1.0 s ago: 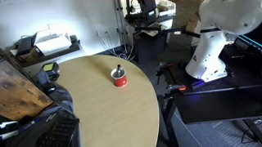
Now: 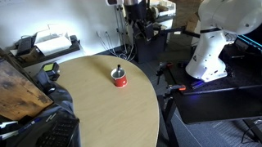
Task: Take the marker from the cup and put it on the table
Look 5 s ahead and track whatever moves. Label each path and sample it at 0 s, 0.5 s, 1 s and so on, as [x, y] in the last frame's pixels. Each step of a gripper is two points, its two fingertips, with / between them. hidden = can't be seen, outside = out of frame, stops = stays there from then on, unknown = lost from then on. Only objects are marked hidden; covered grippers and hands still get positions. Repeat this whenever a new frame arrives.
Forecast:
gripper: [136, 34]/[147, 43] [125, 53]/[139, 59] [112, 60]/[127, 61] [110, 63]/[125, 62] [111, 68]/[126, 65] [114, 69]/[124, 67] [116, 73]/[125, 71] [115, 74]/[123, 72] [114, 74]/[122, 72] [112, 73]/[118, 72] [111, 75]/[118, 73]

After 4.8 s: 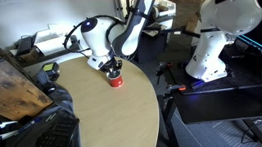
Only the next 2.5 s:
marker with black cap: [115, 76] [115, 76] [113, 75] [115, 67] [121, 84] [131, 98]
gripper: [111, 74]/[117, 72] [112, 75]/[116, 74] [111, 74]/[114, 73] [112, 64]/[115, 63] [116, 79]/[119, 77] [130, 101]/[132, 99]

